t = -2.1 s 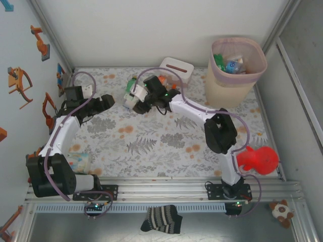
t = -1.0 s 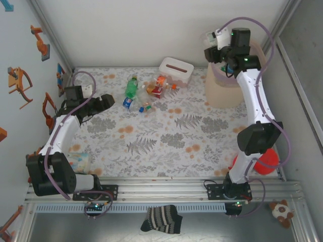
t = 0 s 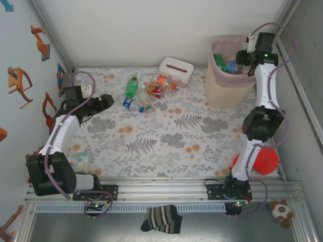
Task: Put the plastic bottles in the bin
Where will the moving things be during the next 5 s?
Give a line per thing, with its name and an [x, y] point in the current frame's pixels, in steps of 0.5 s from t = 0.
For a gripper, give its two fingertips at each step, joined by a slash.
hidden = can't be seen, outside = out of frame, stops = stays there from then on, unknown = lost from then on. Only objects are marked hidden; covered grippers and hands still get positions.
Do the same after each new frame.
clear bottle with white label: [246, 55] [246, 57] [247, 60] [248, 62] hidden hidden hidden hidden hidden hidden hidden
robot's left gripper: [102, 105]/[113, 101] [102, 105]/[112, 101] [102, 105]/[112, 101] [102, 105]/[112, 101] [102, 105]/[112, 101] [102, 105]/[112, 101] [103, 106]/[114, 101] [106, 106]/[116, 102] [111, 102]/[123, 97] [115, 102]/[125, 93] [118, 106]/[126, 97]
robot's right gripper: [240, 57]/[250, 57] [239, 62]/[251, 64] [240, 57]/[255, 60] [241, 48]/[253, 50] [233, 54]/[243, 57] [236, 57]/[245, 60] [224, 59]/[227, 60] [223, 61]/[225, 62] [222, 58]/[225, 58] [210, 70]/[213, 71] [209, 71]/[212, 71]

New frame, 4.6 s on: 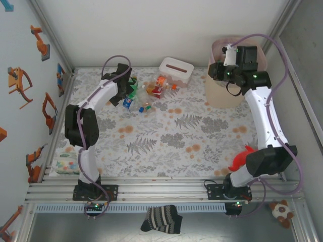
clear bottle with blue label and cap: [130, 103] [130, 102] [131, 101] [131, 100] [142, 90] [146, 83] [147, 81] [164, 72] [215, 48] [230, 49] [230, 53]
robot's left gripper: [116, 101]/[127, 92] [118, 107]/[127, 99] [121, 108]/[128, 101] [122, 99]/[130, 92] [137, 86]/[144, 80] [142, 81]/[148, 76] [142, 78]/[147, 73] [134, 76]/[143, 69] [134, 85]/[143, 78] [134, 86]/[143, 79] [133, 89]/[142, 83]
robot's right gripper: [209, 70]/[212, 70] [208, 71]/[212, 72] [196, 78]/[199, 79] [170, 89]/[175, 90] [148, 90]/[156, 90] [144, 86]/[151, 87] [143, 84]/[150, 85] [160, 76]/[167, 77] [210, 49]/[217, 52] [227, 49]/[237, 50] [226, 58]/[236, 57]

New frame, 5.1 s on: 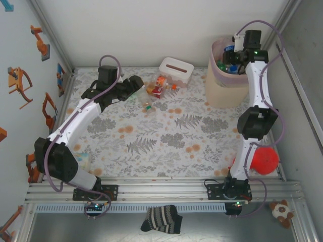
clear bottle with blue label and cap: [230, 53] [228, 55] [225, 57] stops
clear bottle with green neck band: [145, 100] [145, 100] [145, 100] [145, 100] [145, 100] [145, 100] [145, 101] [143, 101] [147, 88] [152, 81] [153, 79]
robot's left gripper: [133, 90]/[142, 84] [134, 92]/[143, 85] [131, 90]/[141, 84] [133, 92]/[144, 86] [133, 94]/[144, 88] [130, 92]/[143, 85] [137, 100]/[148, 94] [139, 101]/[147, 97] [144, 86]/[152, 81] [148, 78]/[155, 73] [148, 75]/[154, 70]
robot's right gripper: [225, 58]/[235, 58] [219, 60]/[232, 61] [231, 46]/[244, 47] [229, 55]/[235, 56] [228, 57]/[233, 57] [234, 52]/[241, 53] [234, 56]/[240, 56] [221, 61]/[227, 61] [183, 71]/[191, 72] [154, 84]/[163, 84] [147, 85]/[154, 85]

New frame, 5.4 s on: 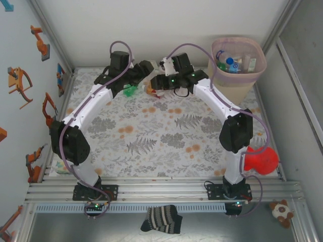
clear bottle with green neck band: [155, 78] [192, 64] [229, 49] [243, 49] [240, 54] stops
green bottle with yellow cap: [132, 87] [132, 87] [132, 87] [132, 87] [132, 87] [132, 87] [131, 87] [131, 86] [132, 84] [132, 83] [142, 79]
robot's left gripper: [144, 75]/[152, 69] [137, 79]/[146, 72] [137, 79]/[145, 72] [136, 85]/[145, 78] [134, 85]/[143, 78] [129, 87]/[139, 80] [125, 82]/[137, 80] [123, 84]/[135, 86] [126, 90]/[136, 93] [125, 93]/[134, 95] [135, 86]/[144, 88]
robot's right gripper: [151, 85]/[158, 84] [182, 65]/[190, 66] [226, 51]/[235, 53] [237, 54]/[246, 55] [234, 57]/[247, 59] [242, 48]/[253, 50] [231, 59]/[240, 61] [233, 64]/[243, 66] [232, 67]/[242, 68] [221, 70]/[231, 71] [197, 69]/[205, 71]

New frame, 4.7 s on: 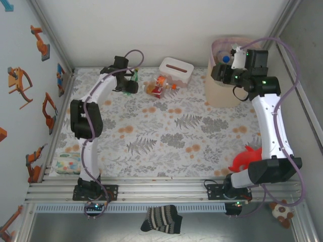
green bottle with yellow cap: [132, 82] [148, 76] [159, 70] [164, 71] [166, 71] [199, 62] [233, 53] [243, 55] [240, 61] [241, 64] [240, 68]
robot's left gripper: [126, 88]/[135, 90] [144, 85]/[152, 88] [156, 79]/[164, 83] [162, 80]/[168, 85] [160, 82]/[168, 87] [157, 82]/[166, 88] stops
robot's right gripper: [212, 71]/[221, 73] [183, 71]/[191, 73] [162, 71]/[171, 74] [156, 69]/[164, 73] [159, 70]/[166, 73] [201, 52]/[208, 56] [239, 44]/[248, 50] [235, 54]/[243, 61] [236, 51]/[247, 60] [247, 48]/[260, 54] [241, 58]/[245, 60]

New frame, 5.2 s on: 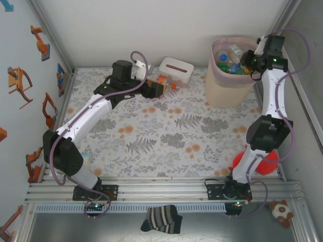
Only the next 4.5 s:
amber bottle with red label: [153, 90] [153, 90] [153, 91] [153, 91] [153, 91] [152, 92] [153, 89] [162, 84] [169, 88] [174, 92]
robot's left gripper: [156, 83]/[164, 89] [155, 81]/[164, 85] [148, 84]/[159, 85] [141, 84]/[153, 78] [145, 95]/[154, 87] [147, 98]/[154, 92] [148, 91]/[156, 86] [160, 79]/[167, 81] [174, 87]/[179, 95] [176, 87]/[180, 96]
robot's right gripper: [242, 59]/[245, 60] [246, 52]/[250, 54] [248, 57]/[252, 59] [245, 63]/[249, 65] [244, 64]/[249, 66] [244, 66]/[248, 68] [226, 65]/[230, 67] [200, 69]/[206, 72] [180, 76]/[187, 79] [178, 82]/[183, 83]

